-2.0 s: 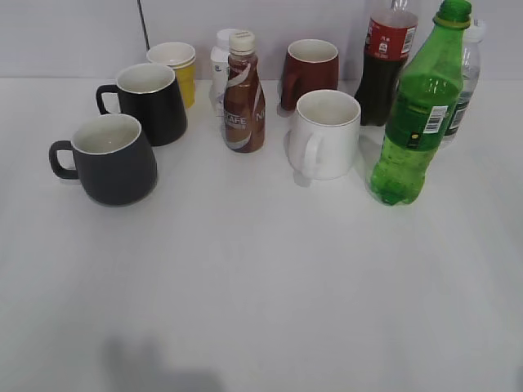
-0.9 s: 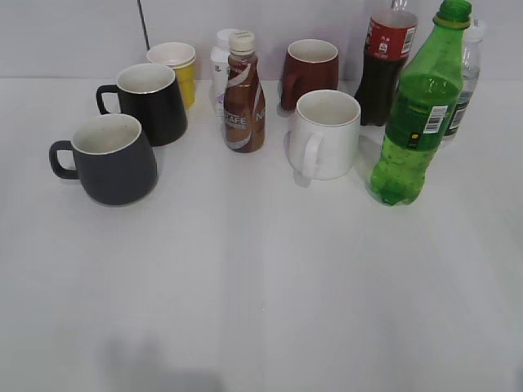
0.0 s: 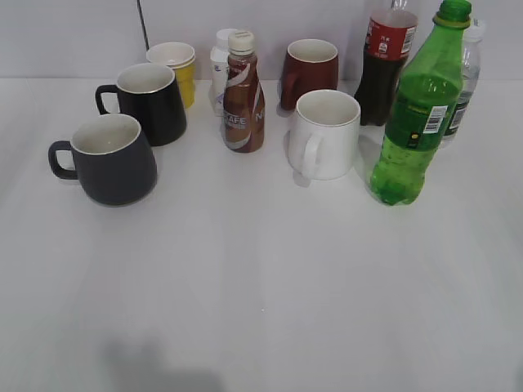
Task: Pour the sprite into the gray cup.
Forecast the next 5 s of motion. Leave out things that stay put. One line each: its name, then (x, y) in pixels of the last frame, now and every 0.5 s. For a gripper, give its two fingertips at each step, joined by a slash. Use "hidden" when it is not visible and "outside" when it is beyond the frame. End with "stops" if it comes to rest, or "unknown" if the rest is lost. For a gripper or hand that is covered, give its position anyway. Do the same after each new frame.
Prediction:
dark gray mug: (111, 159) (111, 159) (111, 159) (111, 159) (111, 159) (101, 161) (80, 117) (80, 118) (79, 118) (86, 129) (149, 161)
robot's left gripper: outside outside outside/(13, 154) (22, 162)/(52, 171) (52, 147)/(73, 154) (60, 135)/(63, 137) (34, 85)/(38, 87) (33, 82)/(36, 84) (33, 83)/(36, 85) (42, 91)/(45, 94) (117, 119)/(120, 121)
robot's right gripper: outside outside outside outside outside outside outside outside (428, 170)/(473, 157) (393, 153)/(440, 141) (383, 124)/(411, 114)

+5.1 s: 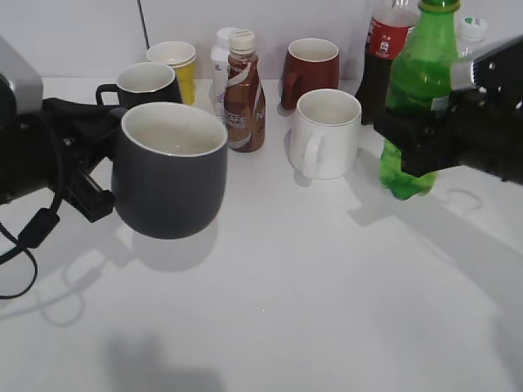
dark gray mug: (165, 169) (218, 155) (226, 154) (232, 149) (246, 161) (244, 178) (240, 188) (239, 190) (239, 190) (222, 151) (179, 111)
green Sprite bottle: (420, 101) (374, 37) (373, 38) (380, 42) (383, 47) (383, 53) (382, 56) (381, 55) (381, 54) (378, 42) (404, 42)
robot's left gripper: (131, 118)/(134, 121) (180, 96)/(183, 99) (185, 94)/(189, 97) (190, 88)/(193, 92) (209, 97)/(213, 101) (204, 117)/(207, 120) (201, 126)/(204, 129) (201, 127)/(204, 131) (201, 127)/(204, 131) (198, 105)/(201, 108) (107, 43)/(111, 44)
robot's right gripper: (381, 118)/(409, 102) (351, 68)/(376, 26) (360, 54)/(375, 4) (363, 54)/(372, 3) (366, 54)/(369, 3) (368, 53)/(367, 3) (369, 52)/(364, 2) (367, 50)/outside (367, 50)/outside (360, 55)/(368, 3) (349, 48)/(383, 25)

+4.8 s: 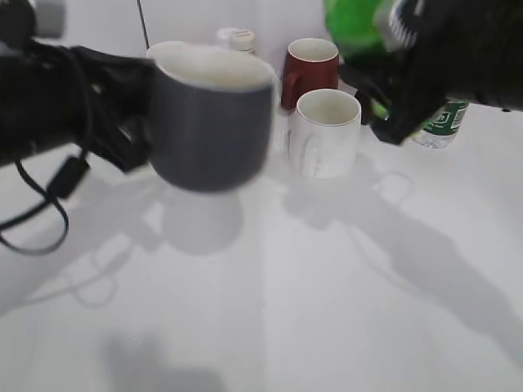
dark gray mug: (207, 117) (120, 98) (133, 160) (137, 173) (141, 178) stops
green Sprite bottle: (376, 33) (464, 62) (463, 73) (457, 81) (448, 92) (432, 100) (413, 108) (414, 122) stops
robot's left gripper: (148, 65)/(152, 68) (67, 75)/(71, 76) (92, 146)/(95, 148) (93, 164)/(98, 166) (92, 174)/(109, 181) (74, 187)/(94, 196) (49, 173)/(72, 182) (39, 149)/(63, 158) (9, 111)/(35, 122) outside outside
robot's right gripper: (343, 61)/(374, 27) (431, 57)/(466, 51) (429, 68)/(464, 63) (429, 68)/(464, 63) (417, 89)/(451, 84) (388, 105)/(418, 100) (377, 123)/(407, 114) (373, 141)/(411, 124) (380, 97)/(428, 80) outside outside

